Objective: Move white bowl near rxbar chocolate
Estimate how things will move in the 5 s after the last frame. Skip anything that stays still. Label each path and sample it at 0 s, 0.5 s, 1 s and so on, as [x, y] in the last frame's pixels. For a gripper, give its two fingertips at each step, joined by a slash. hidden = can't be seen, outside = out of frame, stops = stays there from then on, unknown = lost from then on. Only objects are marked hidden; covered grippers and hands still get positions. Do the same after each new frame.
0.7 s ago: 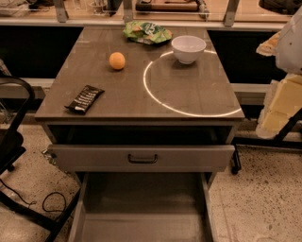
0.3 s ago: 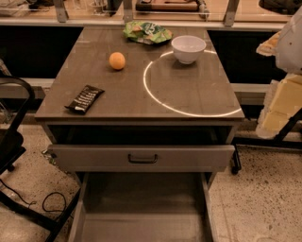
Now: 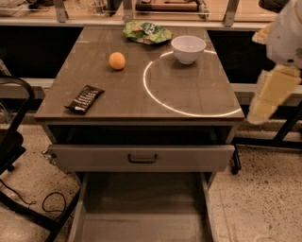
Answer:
white bowl: [188, 49] [188, 49] [188, 49] [188, 49] [188, 49] [188, 49] [188, 49] [189, 49] [189, 50] [188, 49] [190, 40]
robot gripper: [254, 121]/[253, 39] [230, 82]/[234, 20] [213, 59]/[219, 10] [211, 59]/[216, 12] [200, 66]/[204, 25] [193, 71]/[196, 32] [189, 72]/[192, 39] [188, 67]/[190, 48] [188, 64]/[189, 55] [187, 63]/[189, 56] [190, 53]/[191, 46]

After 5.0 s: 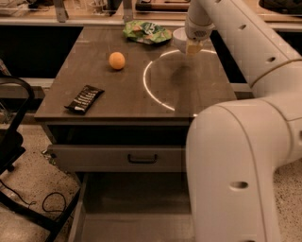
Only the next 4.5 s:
white bowl: [190, 40] [200, 21] [191, 36] [172, 68] [154, 89] [141, 91] [131, 90] [124, 87] [117, 85] [117, 86]
robot gripper: [190, 53]/[191, 46] [200, 40]/[203, 27] [195, 57]/[195, 43] [182, 90]/[178, 76] [170, 111]/[163, 97] [160, 112]/[151, 101] [151, 109]/[142, 98] [142, 104]/[134, 93] [133, 100]/[127, 88] [133, 101]/[127, 89]

